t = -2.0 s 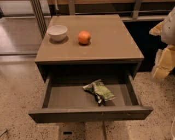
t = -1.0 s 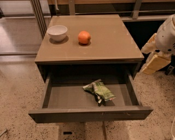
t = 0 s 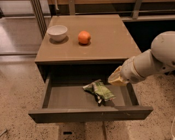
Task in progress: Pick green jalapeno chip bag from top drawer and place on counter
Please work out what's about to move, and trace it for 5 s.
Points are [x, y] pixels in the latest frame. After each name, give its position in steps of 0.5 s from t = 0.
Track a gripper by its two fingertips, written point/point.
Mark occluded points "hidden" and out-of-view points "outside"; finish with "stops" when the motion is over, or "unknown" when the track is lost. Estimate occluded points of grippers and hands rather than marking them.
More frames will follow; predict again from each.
robot gripper: [109, 79]/[109, 82] [108, 80]/[109, 83] [109, 84]/[110, 88] [107, 85]/[107, 93] [106, 86]/[105, 98] [109, 79]/[104, 105] [107, 77]/[101, 108] [106, 78]/[101, 107] [104, 80]/[101, 107] [102, 86]/[101, 107] [100, 91]/[101, 106]

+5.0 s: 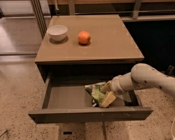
robot gripper: [100, 91]/[101, 106] [99, 89]/[100, 96] [99, 84]/[99, 88] [99, 81]/[99, 84] [98, 83]/[98, 86] [101, 76]/[96, 95] [103, 74]/[96, 100] [103, 75]/[95, 101] [102, 78]/[95, 100] [101, 81]/[95, 97] [100, 84]/[96, 97]

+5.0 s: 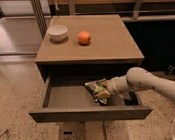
green jalapeno chip bag: [98, 90] [97, 90] [97, 90] [94, 83] [92, 77] [92, 72] [94, 70] [98, 60] [103, 48] [102, 49] [104, 46]
robot gripper: [100, 84]/[96, 97] [100, 85]/[97, 96] [100, 85]/[97, 95] [96, 77]/[94, 86] [94, 70]/[92, 78] [94, 64]/[92, 73] [97, 61]/[95, 69] [102, 51]/[100, 58] [108, 39]/[106, 46] [107, 39]/[106, 47] [109, 37]/[107, 45]

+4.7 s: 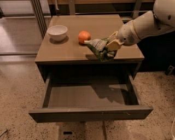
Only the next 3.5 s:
green jalapeno chip bag: [102, 49] [105, 45] [107, 40] [111, 39] [112, 40] [113, 40] [112, 42] [110, 47]
robot gripper: [107, 39]/[106, 47] [110, 36]/[108, 43] [112, 32]/[110, 40] [116, 31]/[114, 39] [117, 33]/[115, 40] [118, 33]/[116, 40] [117, 33]/[115, 41] [120, 30]/[115, 45]

